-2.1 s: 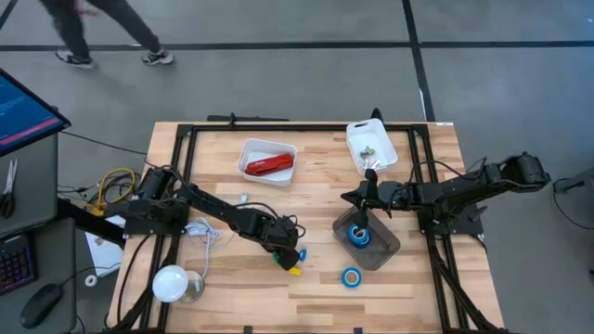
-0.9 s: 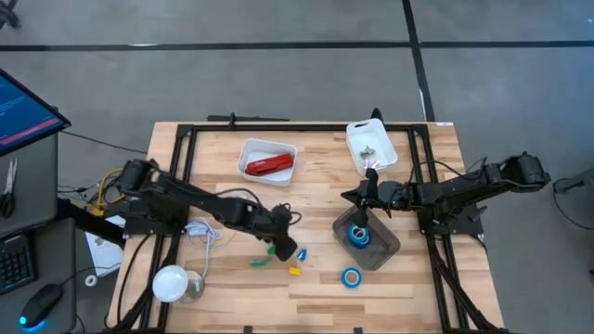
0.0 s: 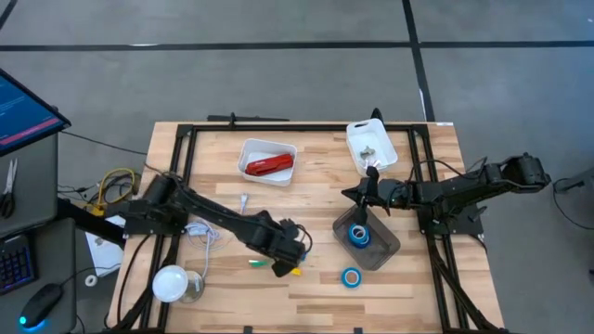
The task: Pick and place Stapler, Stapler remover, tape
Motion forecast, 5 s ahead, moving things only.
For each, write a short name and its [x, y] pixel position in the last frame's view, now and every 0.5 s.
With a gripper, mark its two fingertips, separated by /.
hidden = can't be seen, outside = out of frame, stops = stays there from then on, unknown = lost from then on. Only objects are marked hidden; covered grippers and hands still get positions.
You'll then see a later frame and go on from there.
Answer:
robot's left gripper: [278, 244]/[278, 244] [276, 252]/[276, 254] [270, 247]/[273, 257] [273, 246]/[276, 257] [275, 248]/[277, 253] [276, 248]/[277, 252] [277, 247]/[278, 251] [280, 238]/[281, 241] [281, 174]/[283, 178] [277, 152]/[279, 155] [279, 169]/[281, 171]

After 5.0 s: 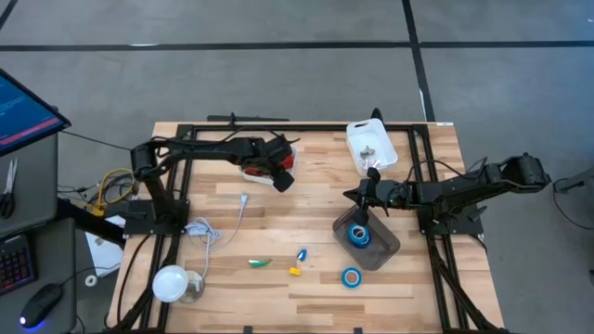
robot's left gripper: [279, 169]/[281, 171] [281, 169]/[284, 173] [281, 167]/[286, 173] [282, 159]/[284, 162] [266, 207]/[266, 207] [252, 239]/[252, 239] [250, 258]/[250, 259] [257, 256]/[261, 266] [249, 262]/[253, 273] [252, 259]/[256, 271] [258, 254]/[262, 265]

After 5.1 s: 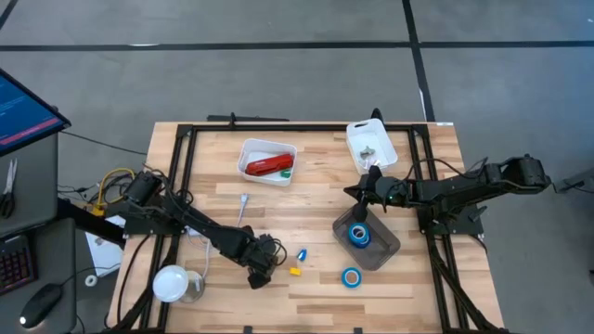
robot's left gripper: [258, 254]/[262, 264] [261, 259]/[261, 261] [268, 245]/[269, 246] [271, 179]/[272, 180] [266, 162]/[266, 163] [266, 165]/[269, 168] [272, 169]/[277, 175] [284, 213]/[286, 218] [300, 240]/[300, 240] [301, 258]/[301, 258] [297, 252]/[297, 252]

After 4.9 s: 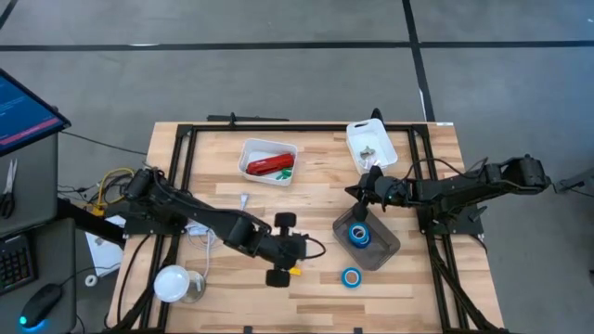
yellow staple remover: [295, 271] hidden hidden hidden [295, 271] [295, 270] [295, 267] [294, 258] [294, 250] [291, 213] hidden
robot's left gripper: [300, 253]/[300, 253] [294, 261]/[294, 261] [296, 265]/[294, 273] [296, 267]/[293, 279] [294, 267]/[292, 279] [292, 265]/[291, 276] [293, 269]/[293, 274] [293, 269]/[293, 273] [293, 268]/[293, 272] [289, 215]/[290, 219] [273, 154]/[276, 157]

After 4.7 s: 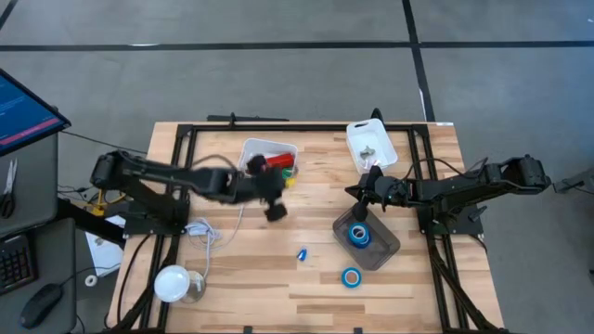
yellow staple remover: [289, 182] hidden hidden hidden hidden [258, 154] stops
robot's left gripper: [286, 184]/[288, 187] [267, 149]/[269, 152] [250, 157]/[253, 159] [252, 158]/[257, 161] [259, 160]/[263, 163] [283, 207]/[283, 207] [299, 225]/[299, 225] [317, 231]/[317, 231] [329, 250]/[329, 250] [313, 260]/[313, 260] [312, 249]/[312, 249]

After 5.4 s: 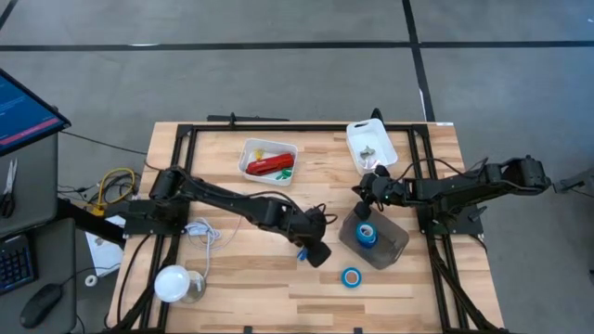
robot's left gripper: [319, 246]/[319, 246] [321, 242]/[321, 242] [309, 241]/[309, 241] [314, 236]/[314, 236] [302, 253]/[302, 253] [297, 249]/[298, 250] [298, 249]/[304, 256] [303, 250]/[312, 258] [304, 252]/[309, 257] [307, 255]/[309, 257] [307, 214]/[309, 216]
robot's right gripper: [352, 188]/[352, 188] [343, 194]/[343, 194] [358, 195]/[358, 195] [366, 192]/[366, 192] stops

